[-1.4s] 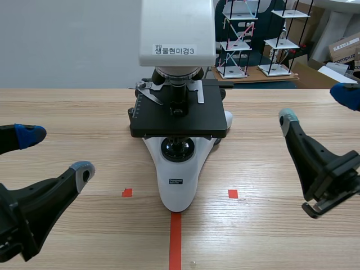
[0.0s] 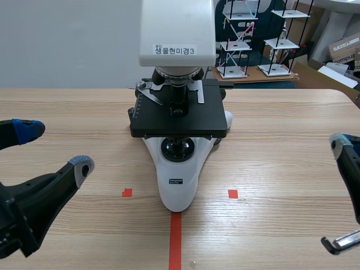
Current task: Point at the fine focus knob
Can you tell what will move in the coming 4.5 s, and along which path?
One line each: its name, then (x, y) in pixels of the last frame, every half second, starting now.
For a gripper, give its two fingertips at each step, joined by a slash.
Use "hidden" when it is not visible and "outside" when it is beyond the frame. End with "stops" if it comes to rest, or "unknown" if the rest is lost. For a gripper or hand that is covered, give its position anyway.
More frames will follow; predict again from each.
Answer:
robot's right gripper: (346, 140)/(346, 140) outside outside outside (347, 80)/(347, 80) (310, 83)/(310, 83) (283, 79)/(283, 79) stops

